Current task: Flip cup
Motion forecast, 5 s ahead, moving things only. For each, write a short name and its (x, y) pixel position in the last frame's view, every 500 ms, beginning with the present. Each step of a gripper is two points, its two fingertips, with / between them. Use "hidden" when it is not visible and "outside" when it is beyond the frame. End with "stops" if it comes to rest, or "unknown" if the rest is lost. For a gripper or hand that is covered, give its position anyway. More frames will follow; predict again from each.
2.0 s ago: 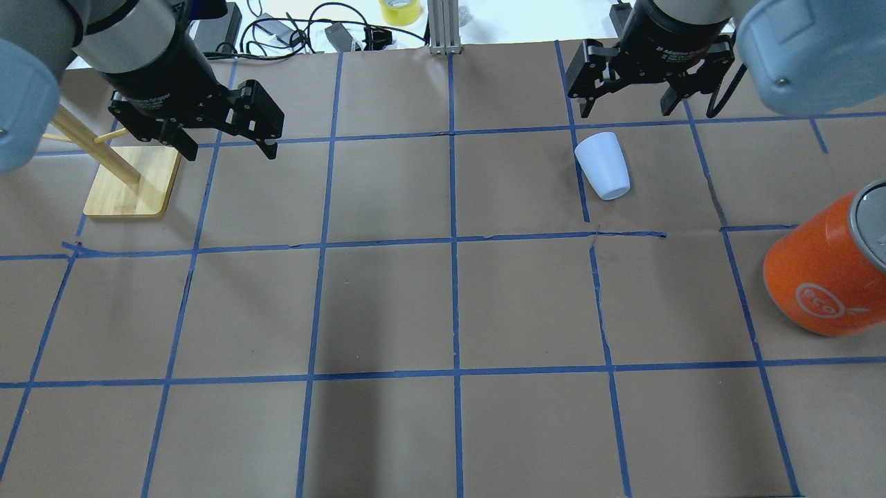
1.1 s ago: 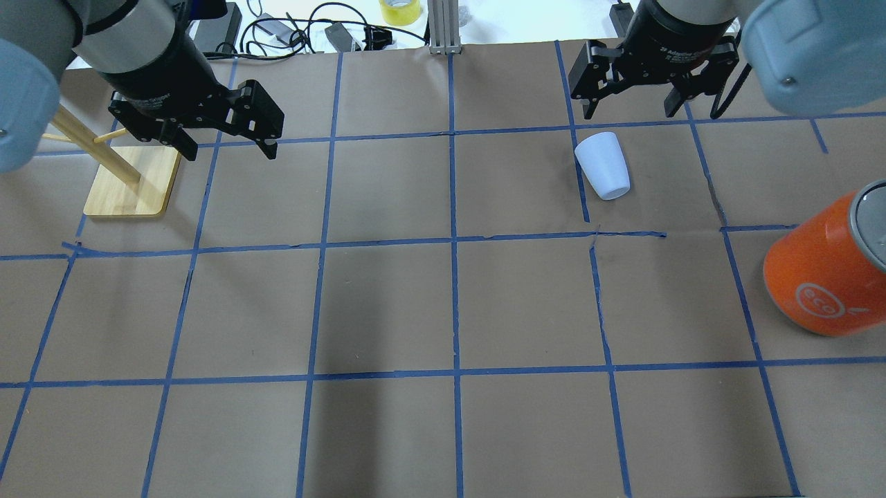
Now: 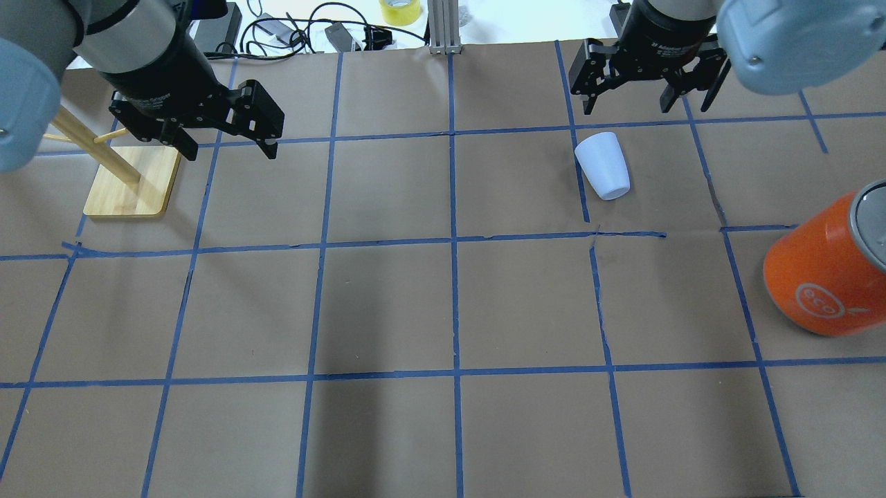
pale blue cup: (602, 165) (602, 165) (602, 165) (602, 165) (600, 162) (580, 156) (516, 160) (453, 164) (412, 179) (405, 193) (404, 195)
robot's right gripper: (590, 107)/(660, 106) (583, 123)/(639, 118) (579, 154)/(627, 146) (578, 168)/(621, 160) (581, 166)/(619, 158) (568, 155)/(600, 136) (513, 142)/(529, 108) (439, 167)/(444, 129) (408, 199)/(404, 161) (412, 216)/(407, 173) (424, 175)/(429, 127)

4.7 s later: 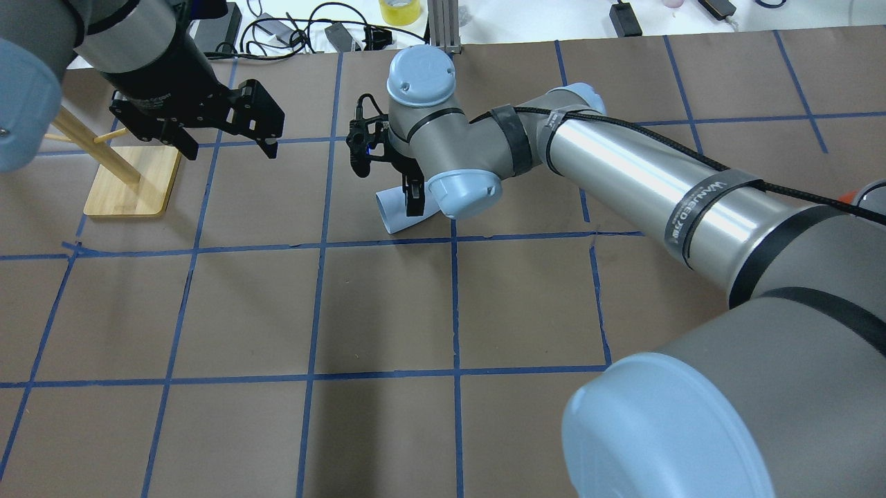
robot's left gripper: (199, 155)/(272, 152) (199, 152)/(271, 149) (229, 152)/(295, 142) (271, 138)/(319, 116) (301, 149)/(335, 120) (330, 176)/(355, 148) (350, 185)/(371, 157) (362, 197)/(382, 170) (377, 199)/(396, 171) (387, 187)/(400, 165) (399, 172)/(400, 170)
robot's right gripper: (414, 205)/(411, 161) (450, 142)/(464, 92) (551, 102)/(588, 54) (592, 99)/(657, 71) (601, 109)/(679, 102) (601, 115)/(680, 113) stops

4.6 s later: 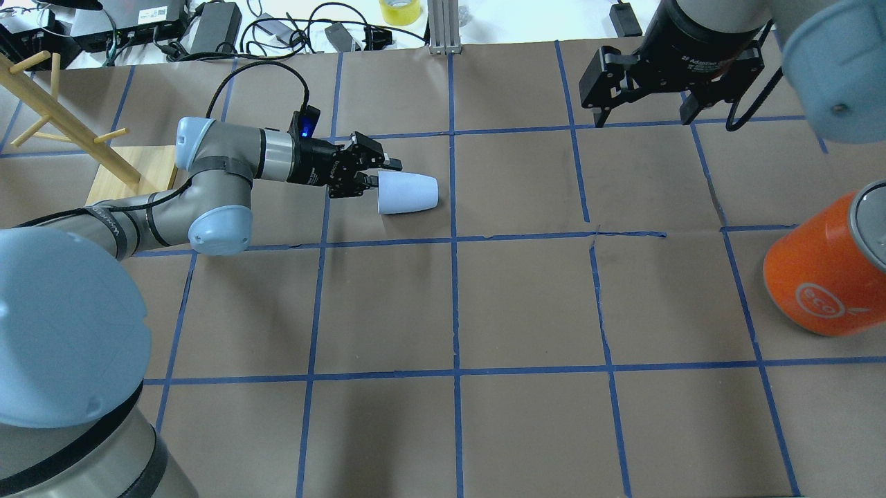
pale blue cup: (407, 192) (398, 176) (388, 161) (379, 145) (323, 143) (270, 155) (241, 160) (244, 155) (251, 156) stops
robot's left gripper: (390, 183)/(401, 164) (399, 171)/(400, 170) (395, 149)/(396, 148) (374, 126)/(375, 124) (331, 121)/(333, 120) (266, 143)/(268, 143) (256, 149)/(259, 149) (258, 143)/(260, 143) (262, 145)/(266, 145) (251, 148)/(282, 150) (231, 132)/(280, 135)

